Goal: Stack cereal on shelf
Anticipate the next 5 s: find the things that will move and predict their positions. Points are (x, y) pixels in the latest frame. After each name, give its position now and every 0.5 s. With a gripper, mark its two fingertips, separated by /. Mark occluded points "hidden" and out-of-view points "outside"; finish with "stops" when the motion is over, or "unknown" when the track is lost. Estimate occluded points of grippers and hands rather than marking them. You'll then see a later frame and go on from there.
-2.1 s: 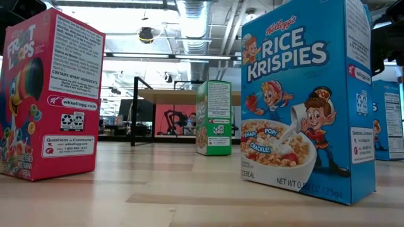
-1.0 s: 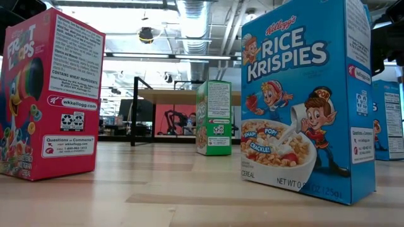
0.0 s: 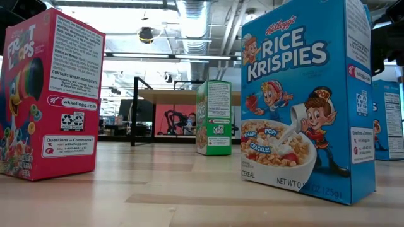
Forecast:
robot's left gripper: (87, 57)/(60, 47) (87, 57)/(61, 46) (90, 54)/(70, 32) (96, 32)/outside (96, 19)/outside outside outside outside (74, 9)/outside (41, 42)/(64, 23) (30, 50)/(60, 38)

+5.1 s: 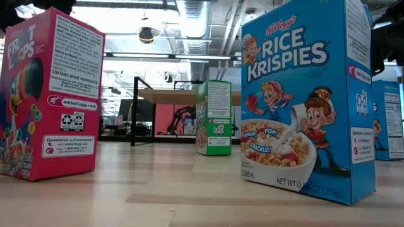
green Apple Jacks cereal box: hidden hidden hidden hidden hidden hidden hidden hidden hidden (143, 41) (158, 40)
robot's left gripper: (30, 52)/(60, 41) (46, 60)/(76, 50) (46, 62)/(81, 53) (29, 71)/(80, 66) (30, 80)/(80, 81) (29, 96)/(79, 96) (41, 96)/(71, 96) (53, 94)/(69, 94) (93, 63)/(104, 60) (138, 30)/(142, 27) (162, 28)/(163, 28)

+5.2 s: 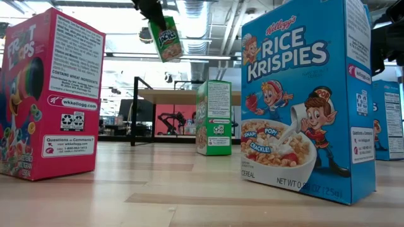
green Apple Jacks cereal box: (166, 39) (165, 52) (168, 69) (164, 72) (164, 74) stops
robot's left gripper: (164, 27)/(165, 29) (162, 38)/(162, 39) (169, 59)/(168, 61) (165, 62)/(164, 63) (167, 66)/(165, 67) (168, 65)/(165, 68) (169, 63)/(167, 66) (169, 58)/(168, 61) (169, 46)/(169, 49) (176, 37)/(177, 32) (183, 21)/(180, 10)

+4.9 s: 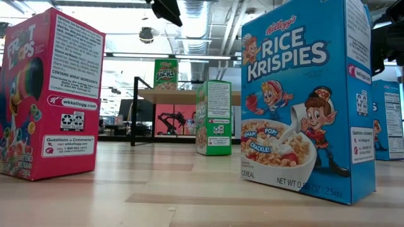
robot's left gripper: (182, 24)/(180, 15) (188, 2)/outside outside outside outside outside outside outside outside outside outside
robot's right gripper: (354, 41)/(337, 56) (355, 41)/(337, 56) (356, 39)/(337, 55) (364, 34)/(341, 52) (378, 27)/(341, 51) (366, 42)/(334, 47) (364, 42)/(333, 46) (354, 1)/(328, 33) outside/(329, 13) outside outside

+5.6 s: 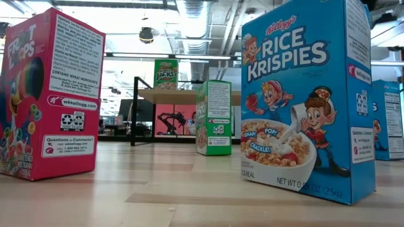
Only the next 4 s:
robot's right gripper: outside outside/(350, 25) (346, 27)/(366, 50) (356, 47)/(377, 62) (365, 67)/(386, 74) (365, 87)/(386, 84) (366, 92)/(383, 89) (371, 92)/(383, 89) (372, 91)/(382, 89)

